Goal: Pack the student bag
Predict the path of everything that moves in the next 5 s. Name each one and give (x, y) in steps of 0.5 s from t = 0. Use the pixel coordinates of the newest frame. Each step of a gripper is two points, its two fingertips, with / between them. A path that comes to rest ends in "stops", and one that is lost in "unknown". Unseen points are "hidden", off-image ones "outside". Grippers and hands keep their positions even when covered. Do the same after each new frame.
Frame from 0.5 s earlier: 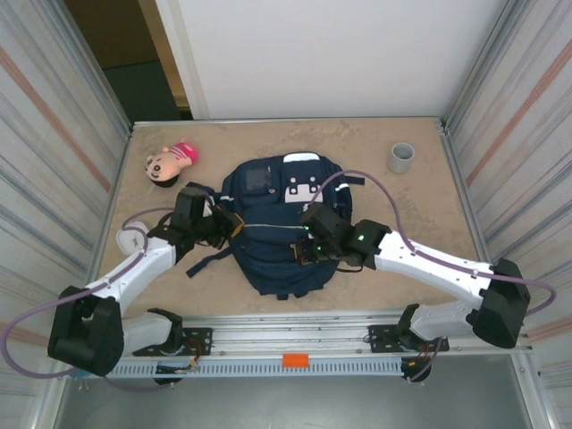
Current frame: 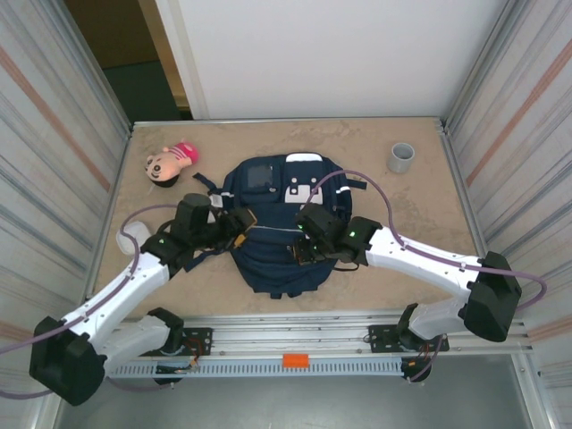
robot's left gripper: (248, 232)/(256, 221) (262, 243)/(270, 233) (258, 241)/(267, 231) (257, 241)/(267, 231) (257, 240)/(266, 231) (255, 221)/(269, 228) (273, 234)/(277, 255) (277, 243)/(278, 245) (278, 242)/(278, 244) (272, 235)/(272, 237) (272, 226)/(275, 246)
robot's right gripper: (299, 253)/(299, 253) (293, 255)/(304, 253) (293, 259)/(307, 258) (290, 259)/(300, 260) (291, 260)/(291, 260) (300, 250)/(300, 250) (299, 251)/(299, 251) (298, 251)/(298, 251) (294, 251)/(299, 251) (310, 246)/(311, 246) (321, 245)/(322, 245)

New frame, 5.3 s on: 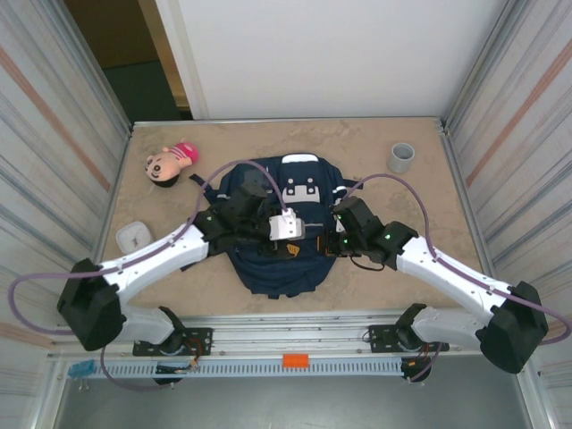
robot's left gripper: (297, 226)/(298, 248) (300, 235)/(300, 237) (296, 236)/(296, 238) (290, 235)/(290, 252) (247, 212)/(263, 223) (247, 229)/(264, 234) (234, 210)/(257, 217) (169, 213)/(204, 215) (175, 219)/(208, 222) (163, 196)/(194, 197) (176, 197)/(206, 200)
robot's right gripper: (321, 245)/(321, 245) (326, 239)/(327, 239) (328, 226)/(328, 227) (338, 219)/(339, 219) (338, 204)/(351, 208) (330, 233)/(339, 236) (331, 217)/(357, 225) (386, 198)/(418, 205) (379, 216)/(409, 218) (380, 201)/(409, 203) (380, 200)/(409, 202)

